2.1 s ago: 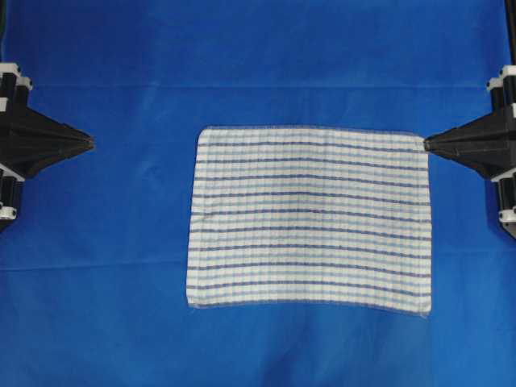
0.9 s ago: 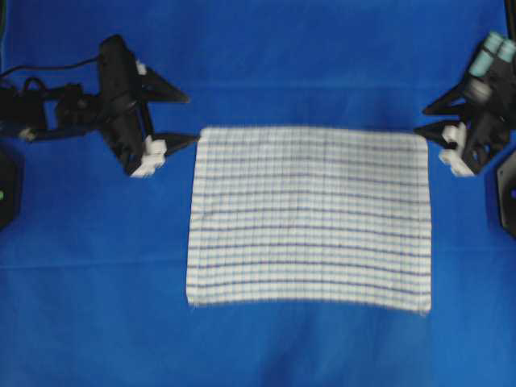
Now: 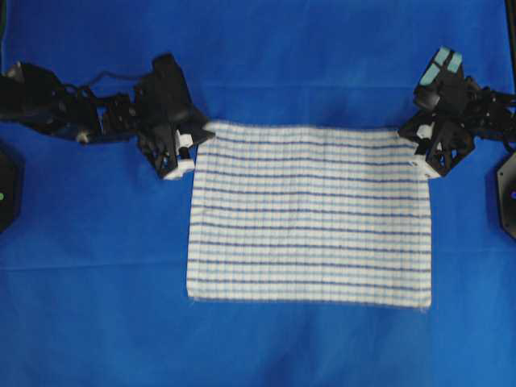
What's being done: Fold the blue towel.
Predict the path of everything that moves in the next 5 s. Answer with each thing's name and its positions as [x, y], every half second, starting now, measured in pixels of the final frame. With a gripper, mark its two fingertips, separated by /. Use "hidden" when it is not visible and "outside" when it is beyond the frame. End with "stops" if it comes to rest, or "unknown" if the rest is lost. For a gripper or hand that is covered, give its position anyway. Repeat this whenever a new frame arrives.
blue-striped white towel: [310, 214] [310, 218] [311, 218] [310, 240] [308, 253] [308, 256] stops
robot's left gripper: [209, 125]/[212, 137] [204, 142]/[205, 146] [202, 136]/[202, 141] [200, 203]/[200, 208] [189, 254]/[188, 259] [192, 262]/[191, 268] [205, 250]/[195, 285] [212, 209]/[207, 243] [217, 207]/[213, 240] [220, 207]/[217, 238] [217, 219]/[217, 223]
robot's right gripper: [405, 138]/[411, 127] [404, 136]/[411, 124] [414, 127]/[421, 114] [417, 193]/[419, 178] [427, 248]/[427, 233] [419, 261]/[420, 246] [413, 277]/[413, 230] [407, 224]/[418, 185] [407, 229]/[419, 191] [408, 231]/[420, 196] [409, 231]/[412, 218]

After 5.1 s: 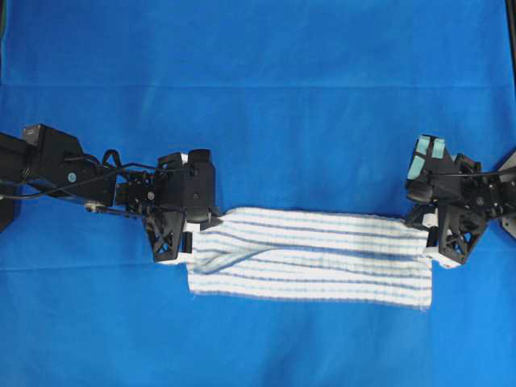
blue-striped white towel: [311, 256] [307, 243] [313, 205] [320, 183] [323, 170] [333, 164] [370, 162] [377, 168] [333, 167] [312, 168] [300, 173]
robot's left gripper: [217, 219]/[216, 223] [213, 211]/[213, 216] [211, 203]/[210, 208] [226, 225]/[225, 231] [289, 262]/[288, 268] [320, 268]/[320, 273] [386, 258]/[385, 264] [398, 267]/[398, 272] [310, 252]/[310, 257] [302, 250]/[302, 256] [279, 237]/[280, 276]
robot's right gripper: [408, 230]/[411, 217] [409, 217]/[412, 202] [429, 194]/[430, 177] [412, 129]/[419, 115] [371, 61]/[380, 48] [336, 42]/[345, 29] [398, 41]/[409, 28] [358, 46]/[367, 34] [297, 37]/[306, 25] [292, 39]/[302, 24] [294, 49]/[318, 13]

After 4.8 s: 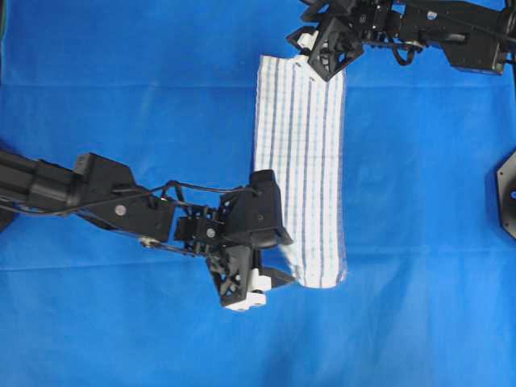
blue-striped white towel: [300, 173] [299, 173] [298, 173] [298, 173] [298, 173] [298, 173] [298, 173] [298, 173] [300, 168] [304, 149] [304, 157]
robot's left gripper: [295, 241]/[296, 282] [256, 201]/[257, 241] [223, 147]/[224, 189] [222, 146]/[223, 188] [230, 74]/[242, 121] [259, 44]/[280, 84] [271, 45]/[288, 73] [278, 61]/[280, 65] [283, 56]/[285, 60] [285, 32]/[288, 36] [287, 50]/[289, 55]
robot's right gripper: [283, 46]/[307, 10] [328, 69]/[351, 31] [371, 161]/[379, 114] [372, 170]/[379, 123] [363, 96]/[384, 53] [336, 72]/[361, 37] [328, 75]/[351, 45] [331, 72]/[340, 59] [334, 62]/[344, 50] [339, 40]/[350, 28] [348, 55]/[358, 41]

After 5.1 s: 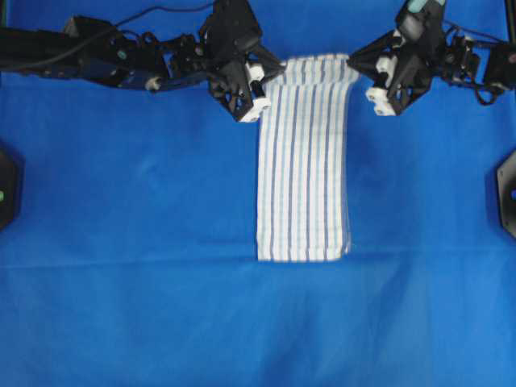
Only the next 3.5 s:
blue-striped white towel: [304, 158] [303, 188] [303, 200] stops
robot's left gripper: [286, 65]/[288, 70] [278, 148]/[279, 153] [273, 203]/[272, 208] [272, 221]/[271, 226] [273, 221]/[273, 230] [269, 202]/[267, 236] [214, 177]/[210, 215] [136, 152]/[132, 191]
robot's right gripper: [349, 67]/[358, 53] [357, 155]/[361, 137] [353, 201]/[355, 183] [347, 217]/[349, 198] [346, 220]/[347, 201] [339, 221]/[344, 177] [396, 181]/[402, 130] [441, 172]/[447, 120]

